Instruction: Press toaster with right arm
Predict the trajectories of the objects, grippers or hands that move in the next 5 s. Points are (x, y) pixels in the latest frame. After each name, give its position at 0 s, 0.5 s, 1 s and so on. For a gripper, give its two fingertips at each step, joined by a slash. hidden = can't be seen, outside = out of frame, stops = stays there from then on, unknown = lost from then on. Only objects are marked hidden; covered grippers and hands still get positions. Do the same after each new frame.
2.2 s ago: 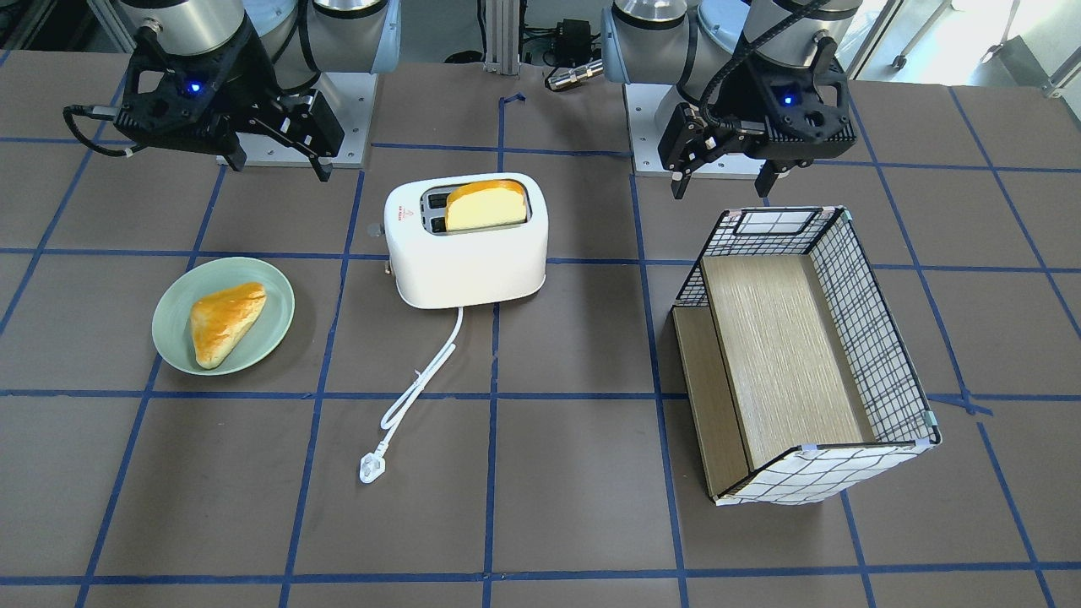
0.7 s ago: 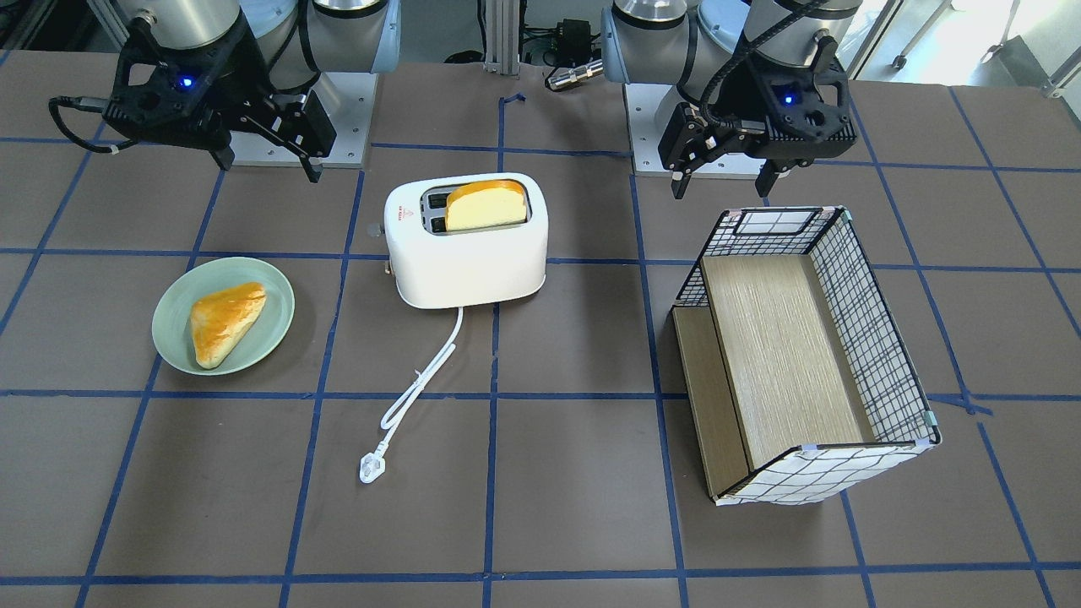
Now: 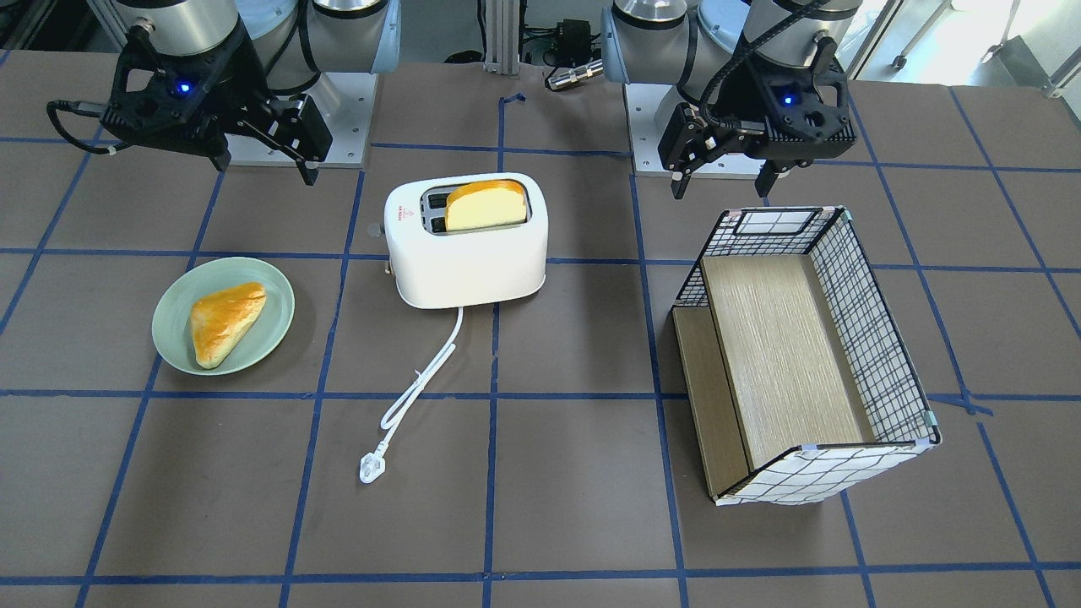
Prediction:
left gripper: (223, 171)/(311, 184) (221, 174)/(307, 188) (222, 178)/(299, 191) (228, 184)/(286, 194) (238, 191)/(279, 199) (263, 207)/(289, 214) (290, 222)/(302, 229) (317, 231)/(324, 238) (337, 228)/(341, 236) (356, 226)/(359, 234) (368, 226)/(370, 235)

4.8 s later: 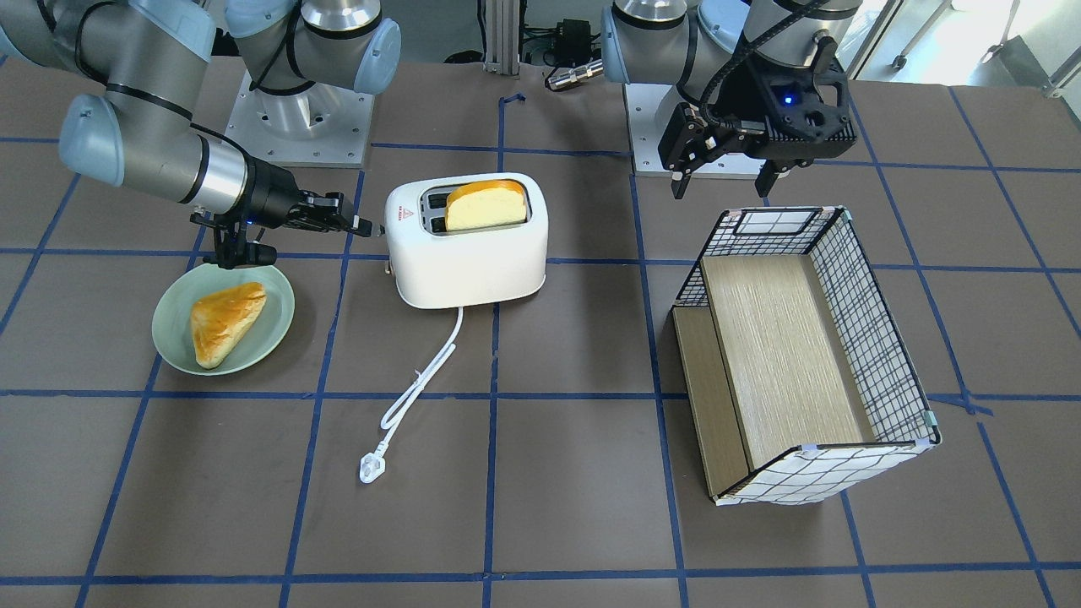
grey toaster lever: (375, 230) (376, 233) (376, 236) (378, 243) (381, 252) (379, 241) (377, 225) stops
left gripper: (367, 225)/(368, 233) (370, 228)/(371, 237) (374, 232)/(374, 240) (377, 238)/(377, 246) (379, 244)/(379, 253) (371, 249)/(371, 257) (345, 248)/(352, 257) (277, 230)/(313, 244) (209, 213)/(275, 231) (204, 196)/(285, 216) (225, 187)/(310, 205)

